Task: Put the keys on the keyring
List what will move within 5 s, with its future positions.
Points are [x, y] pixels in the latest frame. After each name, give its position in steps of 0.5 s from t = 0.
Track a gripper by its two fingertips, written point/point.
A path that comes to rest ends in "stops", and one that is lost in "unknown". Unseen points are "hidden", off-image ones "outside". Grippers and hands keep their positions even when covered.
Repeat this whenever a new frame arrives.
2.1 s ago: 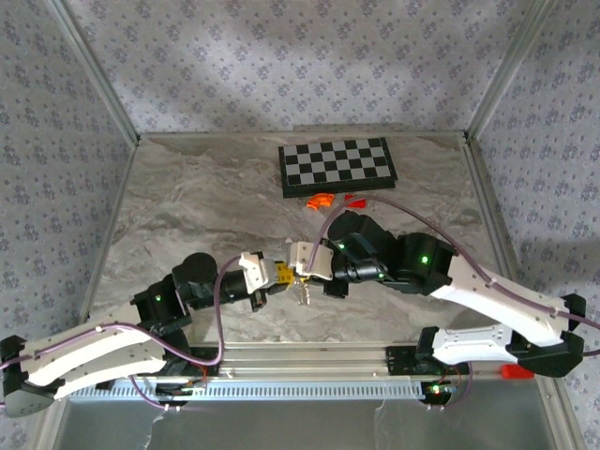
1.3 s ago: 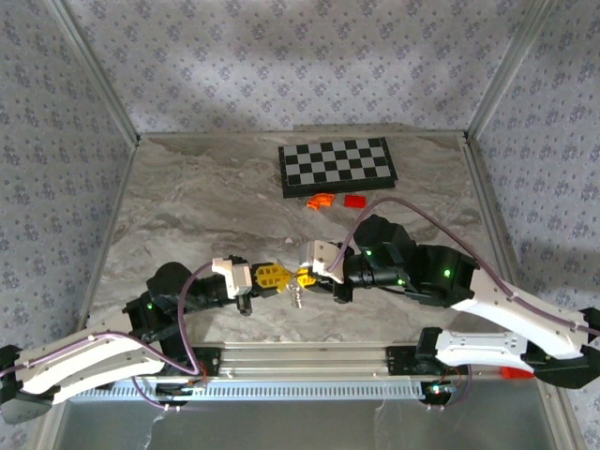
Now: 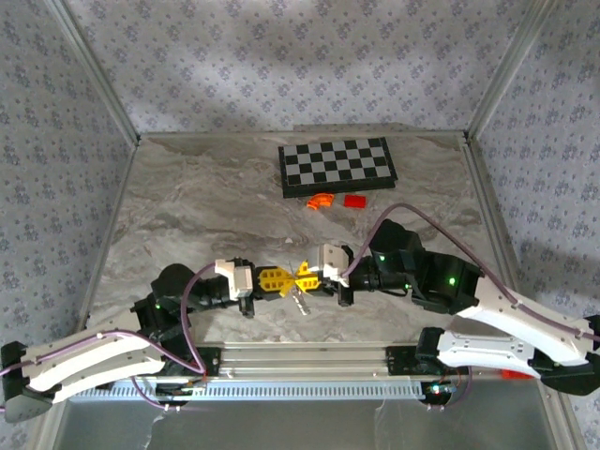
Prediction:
metal keyring plate with small rings: [296, 288] [293, 286] [292, 279] [286, 292] [279, 302] [288, 293] [289, 302] [279, 309] [286, 304] [289, 304] [284, 309]
key with red tag: [304, 277] [302, 278] hidden [295, 280] hidden [299, 282] [296, 283] hidden [303, 294] [302, 295] [299, 298]
robot's left gripper: [294, 277]/[294, 277] [294, 273]/[294, 274] [290, 276]/[290, 276] [283, 277]/[283, 277] [286, 278]/[286, 278] [286, 279]/[286, 279] [285, 281]/[285, 281] [286, 287]/[286, 287] [285, 288]/[285, 288] [286, 293]/[286, 293] [288, 297]/[288, 297]
robot's right gripper: [297, 282]/[297, 275] [297, 277]/[297, 277] [295, 279]/[295, 279] [286, 281]/[286, 275] [288, 285]/[288, 281] [291, 288]/[291, 282] [292, 286]/[292, 284] [290, 291]/[290, 290] [296, 300]/[295, 291] [298, 302]/[296, 292] [294, 299]/[294, 297]

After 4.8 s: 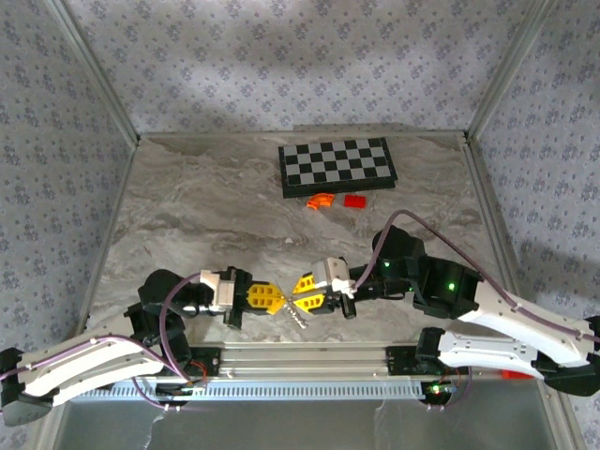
metal keyring plate with small rings: [289, 306] [276, 314] [275, 320] [288, 310] [284, 310] [280, 306] stops
key with red tag: [301, 296] [295, 301] [301, 300] [288, 308] [285, 305] [282, 307] [285, 303] [285, 299] [285, 297] [289, 295] [290, 292]
robot's right gripper: [295, 302]/[294, 293] [293, 302]/[293, 302] [293, 307]/[291, 301] [294, 314]/[291, 301] [288, 314]/[284, 295] [286, 315]/[282, 293] [287, 316]/[284, 293] [284, 303]/[283, 293] [284, 300]/[284, 292] [280, 302]/[280, 293] [279, 295]/[279, 294]

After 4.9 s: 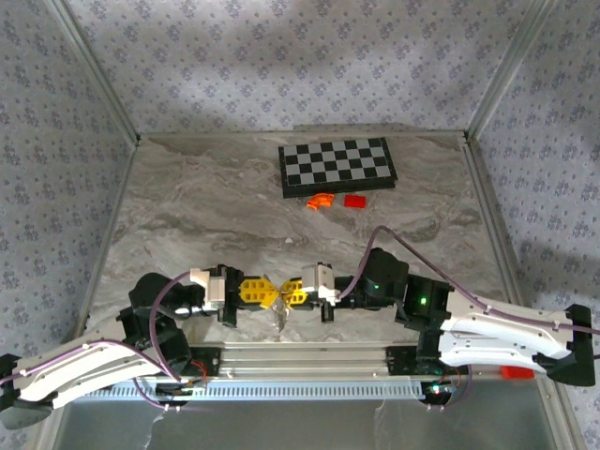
metal keyring plate with small rings: [277, 304] [282, 300] [282, 298] [284, 288] [283, 275] [274, 252] [265, 230] [260, 219] [262, 217] [268, 224] [273, 233]
robot's left gripper: [280, 289]/[280, 289] [282, 286]/[282, 286] [282, 285]/[282, 285] [284, 279]/[284, 279] [276, 269]/[282, 284] [251, 249]/[275, 275] [234, 247]/[262, 274] [227, 249]/[257, 274] [222, 249]/[252, 273] stops
robot's right gripper: [279, 295]/[279, 294] [282, 290]/[282, 289] [287, 283]/[287, 282] [289, 272]/[289, 272] [287, 260]/[287, 260] [283, 230]/[283, 229] [270, 207]/[271, 207] [263, 200]/[263, 200] [261, 203]/[261, 203] [263, 212]/[263, 211] [272, 230]/[272, 230]

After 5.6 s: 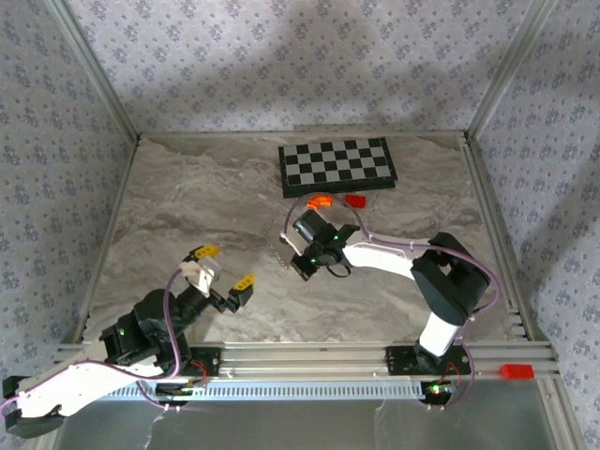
metal keyring plate with small rings: [279, 244] [288, 250] [293, 254] stops
robot's left gripper: [220, 249]/[251, 272] [226, 248]/[257, 271] [234, 246]/[265, 269] [240, 244]/[270, 267] [239, 239]/[271, 260] [213, 228]/[249, 240] [173, 233]/[210, 235] [161, 247]/[197, 245] [157, 245]/[193, 242] [162, 240]/[197, 236] [169, 220]/[202, 218]
robot's right gripper: [296, 265]/[296, 265] [310, 275]/[310, 275] [313, 279]/[315, 278] [319, 285]/[324, 281] [330, 270]/[344, 259] [362, 244]/[396, 233] [395, 226]/[434, 225] [412, 235]/[449, 239] [410, 239]/[445, 244] [407, 223]/[441, 228] [408, 216]/[441, 221]

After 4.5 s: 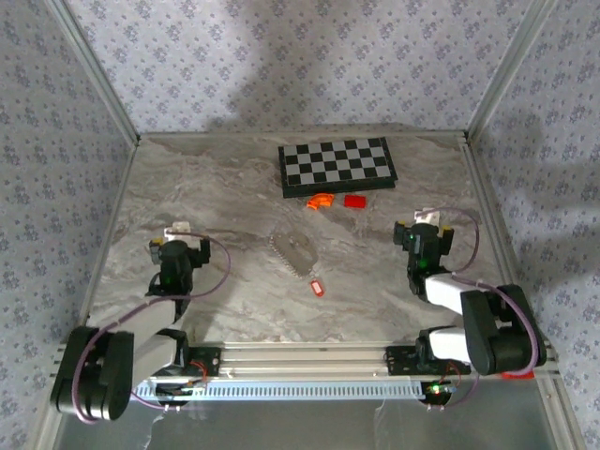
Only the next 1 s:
robot's left gripper: [163, 240]/[197, 236] [169, 220]/[202, 218] [168, 217]/[201, 214]

